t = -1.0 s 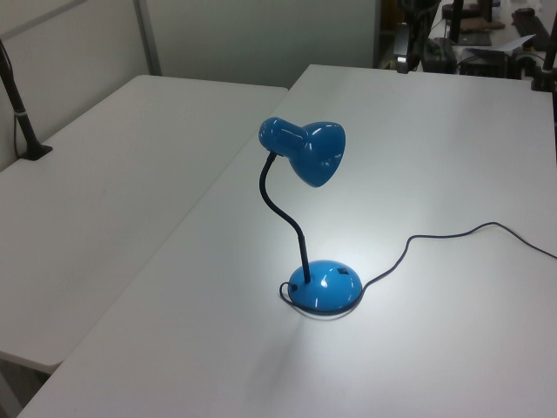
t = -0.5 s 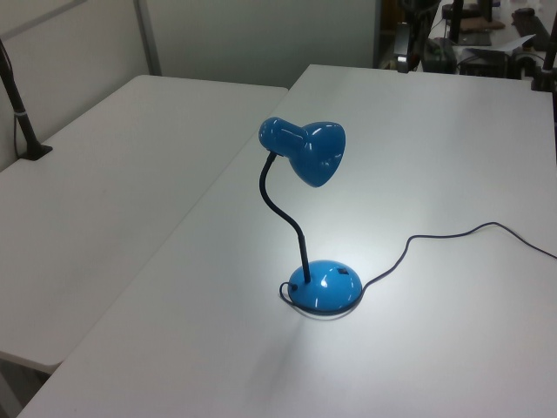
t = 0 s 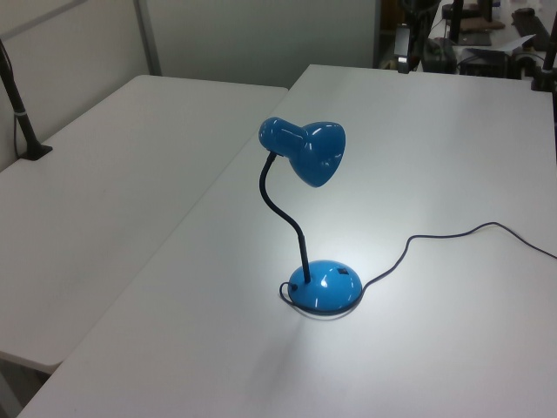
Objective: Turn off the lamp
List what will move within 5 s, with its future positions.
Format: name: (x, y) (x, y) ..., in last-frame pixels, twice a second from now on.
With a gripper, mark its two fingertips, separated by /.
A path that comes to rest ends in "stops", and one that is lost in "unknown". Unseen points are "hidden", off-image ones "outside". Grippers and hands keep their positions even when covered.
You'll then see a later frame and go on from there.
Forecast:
gripper: (418, 56)/(405, 73) (414, 69)/(412, 71) (413, 70)/(413, 70) (413, 74)/(413, 75) (404, 129)/(404, 130) (397, 193)/(397, 193) (376, 233)/(377, 233) (360, 253)/(360, 253) (349, 265)/(350, 266) stops

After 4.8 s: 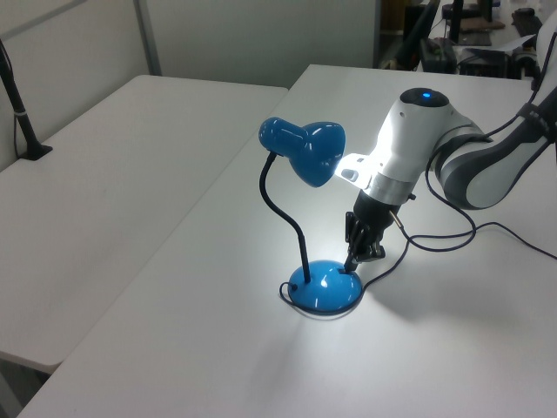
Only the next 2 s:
gripper: (350, 268)/(350, 268) (350, 270)/(350, 270) (370, 265)/(370, 266) (394, 189)/(394, 190) (407, 112)/(405, 117)

